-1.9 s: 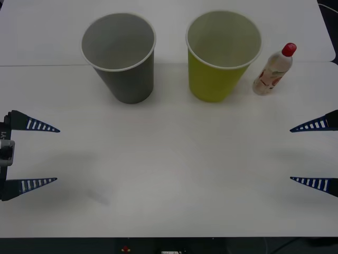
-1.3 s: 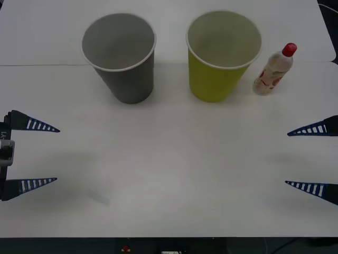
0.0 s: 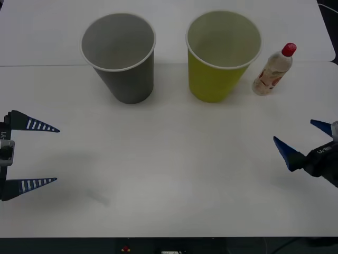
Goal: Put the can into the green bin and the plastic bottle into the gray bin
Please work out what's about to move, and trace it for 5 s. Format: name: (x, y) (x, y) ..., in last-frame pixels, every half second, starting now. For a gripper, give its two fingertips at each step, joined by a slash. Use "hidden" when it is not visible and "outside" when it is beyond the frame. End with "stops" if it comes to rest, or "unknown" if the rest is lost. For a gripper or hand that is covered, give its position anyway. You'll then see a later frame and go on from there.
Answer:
plastic bottle with red cap: (274, 71) (274, 71) (274, 71) (274, 71) (274, 71) (274, 71) (274, 71) (274, 71) (275, 71) (277, 72) (285, 78)
robot's right gripper: (277, 138)/(311, 123) (278, 125)/(314, 119) (270, 116)/(304, 112) (265, 104)/(298, 101) (262, 90)/(294, 89) (259, 80)/(290, 81) (256, 74)/(288, 75) (255, 67)/(286, 67) (262, 68)/(277, 67) (267, 69)/(274, 69) (275, 78)/(283, 77)

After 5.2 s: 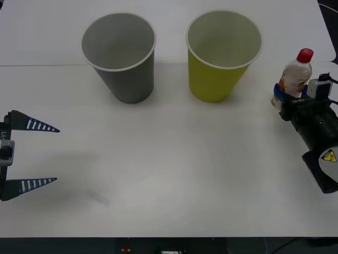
plastic bottle with red cap: (290, 83) (304, 90) (311, 93) (297, 74) (271, 51) (231, 28) (188, 19) (144, 17) (116, 18) (123, 35) (136, 55)
robot's right gripper: (281, 83)/(289, 82) (292, 93)/(300, 90) (296, 99)/(303, 95) (284, 86)/(291, 83) (257, 63)/(264, 58) (222, 35)/(228, 28) (178, 21)/(184, 15) (138, 16)/(144, 10) (105, 13)/(111, 7) (101, 18)/(108, 11) (92, 25)/(119, 0)

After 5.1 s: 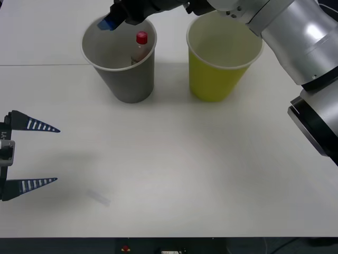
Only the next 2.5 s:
plastic bottle with red cap: (139, 60) (136, 61) (133, 62) (130, 64) (127, 66) (126, 66)
robot's right gripper: (98, 21)/outside (138, 19)/outside (189, 45)/(208, 14) (225, 85)/(239, 46) (262, 119)/(270, 75) (289, 144)/(294, 100)

